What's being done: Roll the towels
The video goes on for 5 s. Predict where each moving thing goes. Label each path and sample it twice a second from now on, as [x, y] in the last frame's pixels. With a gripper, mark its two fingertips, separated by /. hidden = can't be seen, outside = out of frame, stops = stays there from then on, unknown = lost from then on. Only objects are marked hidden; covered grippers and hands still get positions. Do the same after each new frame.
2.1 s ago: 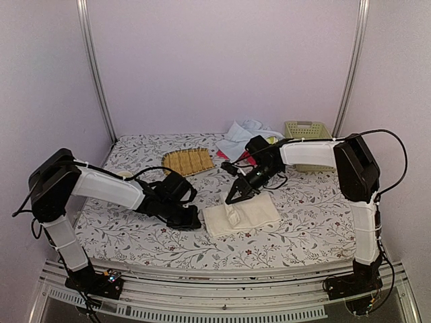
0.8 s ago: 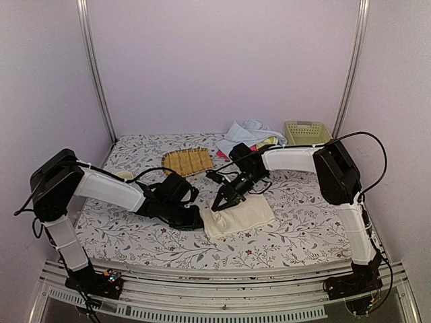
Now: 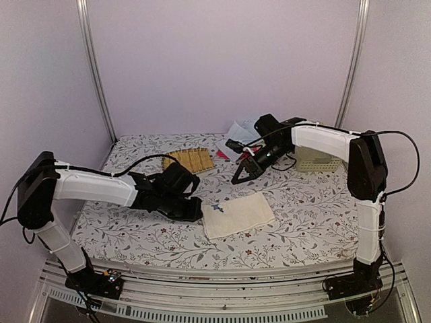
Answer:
cream towel with blue motif: [238, 215] [238, 215] [237, 215] [233, 217] [223, 217] [221, 217] [223, 218] [226, 219] [226, 219] [226, 219] [230, 219]
robot's left gripper: [201, 216]/[202, 216] [216, 211]/[216, 211] [209, 220]/[209, 220] [203, 219]/[203, 219] [205, 196]/[205, 196] [202, 208]/[202, 208] [198, 216]/[198, 216] [207, 205]/[207, 205] [210, 221]/[210, 221] [223, 247]/[223, 247] [230, 246]/[230, 246]
robot's right gripper: [233, 183]/[234, 182] [260, 146]/[267, 132] [255, 191]/[257, 188] [260, 209]/[261, 207] [251, 250]/[251, 247] [240, 201]/[241, 199] [228, 204]/[230, 203] [242, 213]/[244, 211] [236, 192]/[238, 191] [236, 201]/[238, 200] [239, 197]/[241, 195]

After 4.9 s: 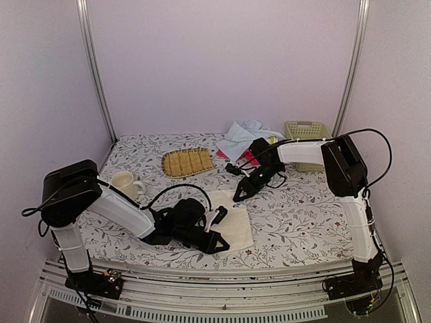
cream towel with blue motif: [230, 219] [230, 219] [230, 219] [230, 219] [230, 219] [230, 219] [230, 222] [232, 226] [234, 231] [235, 234] [235, 235]
robot's left gripper: [228, 248]/[228, 248] [239, 237]/[240, 238] [205, 235]/[217, 246] [186, 225]/[198, 233] [185, 226]/[197, 233] [185, 228]/[196, 236] [205, 241]/[212, 255] [230, 261]/[233, 276] [237, 261]/[239, 270] [242, 264]/[242, 264] [244, 264]/[244, 264]
robot's right gripper: [236, 200]/[238, 198] [260, 200]/[261, 194] [263, 232]/[261, 223] [250, 249]/[248, 241] [245, 249]/[243, 241] [243, 247]/[242, 242] [247, 256]/[247, 255] [250, 258]/[250, 258] [251, 259]/[251, 259] [254, 258]/[251, 253] [246, 229]/[245, 224]

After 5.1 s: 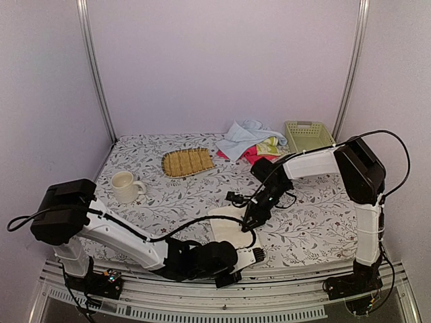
robot's left gripper: [244, 265]/[244, 265] [243, 260]/[243, 260] [239, 253]/[239, 253] [242, 255]/[242, 255] [243, 256]/[243, 256] [239, 254]/[240, 254] [221, 263]/[225, 268] [238, 259]/[243, 270] [235, 256]/[237, 264] [238, 263]/[238, 264] [240, 264]/[241, 265]
robot's right gripper: [244, 230]/[244, 226] [247, 212]/[247, 206] [272, 233]/[270, 223] [259, 255]/[255, 244] [257, 258]/[254, 247] [255, 257]/[254, 254] [252, 260]/[251, 258] [252, 260]/[251, 259] [252, 260]/[251, 259] [256, 261]/[253, 256] [275, 228]/[272, 218]

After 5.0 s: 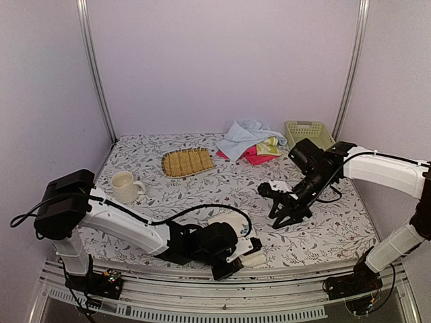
robot's left gripper: [241, 265]/[241, 265] [243, 258]/[244, 259] [242, 258]/[243, 258] [232, 254]/[235, 256] [213, 259]/[218, 267] [234, 256]/[239, 268] [234, 257]/[235, 262] [237, 256]/[238, 258] [247, 255]/[248, 256] stops
robot's right gripper: [274, 227]/[270, 218] [268, 249]/[266, 242] [256, 261]/[252, 251] [250, 258]/[249, 256] [248, 259]/[248, 257] [248, 258]/[248, 257] [248, 258]/[248, 257] [264, 229]/[260, 221] [276, 231]/[274, 218] [265, 258]/[261, 246] [259, 256]/[258, 254]

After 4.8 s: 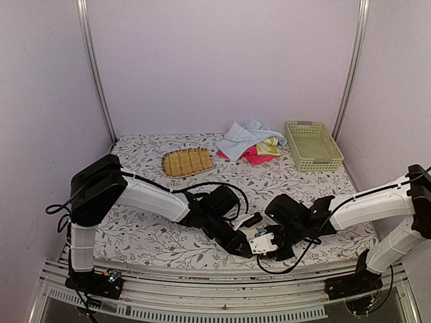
robot's left gripper: [249, 255]/[249, 255] [221, 245]/[230, 252] [227, 252]/[234, 264] [245, 254]/[248, 266] [246, 253]/[248, 264] [248, 255]/[249, 259] [250, 251]/[251, 253] [248, 249]/[250, 250] [248, 249]/[249, 250] [236, 244]/[240, 246] [234, 241]/[237, 242]
robot's right gripper: [261, 258]/[258, 251] [258, 261]/[257, 258] [257, 258]/[256, 257] [257, 258]/[256, 257] [257, 258]/[256, 257] [262, 251]/[259, 248] [278, 218]/[276, 208] [273, 246]/[270, 233] [261, 253]/[257, 239] [255, 252]/[254, 246] [255, 253]/[253, 248]

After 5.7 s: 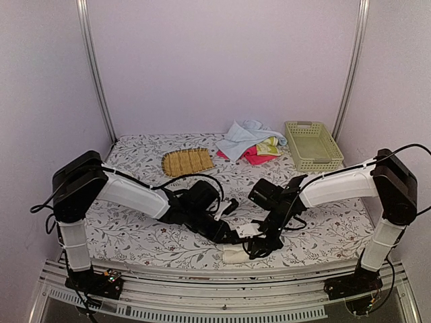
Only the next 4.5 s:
cream towel with blue motif: [246, 246] [246, 247] [247, 248] [249, 248] [250, 247] [252, 248] [254, 250] [256, 252] [259, 252] [259, 255]
robot's left gripper: [230, 239]/[233, 240] [210, 233]/[218, 242] [235, 248]/[240, 264] [245, 255]/[246, 262] [245, 256]/[246, 261] [249, 259]/[249, 264] [252, 263]/[253, 267] [252, 261]/[253, 265] [258, 257]/[259, 260] [258, 256]/[259, 257]
robot's right gripper: [251, 258]/[249, 255] [253, 257]/[252, 255] [253, 258]/[252, 257] [254, 258]/[253, 257] [265, 244]/[263, 239] [265, 245]/[265, 243] [264, 245]/[265, 243] [262, 218]/[263, 212] [289, 226]/[283, 208] [275, 262]/[268, 244]

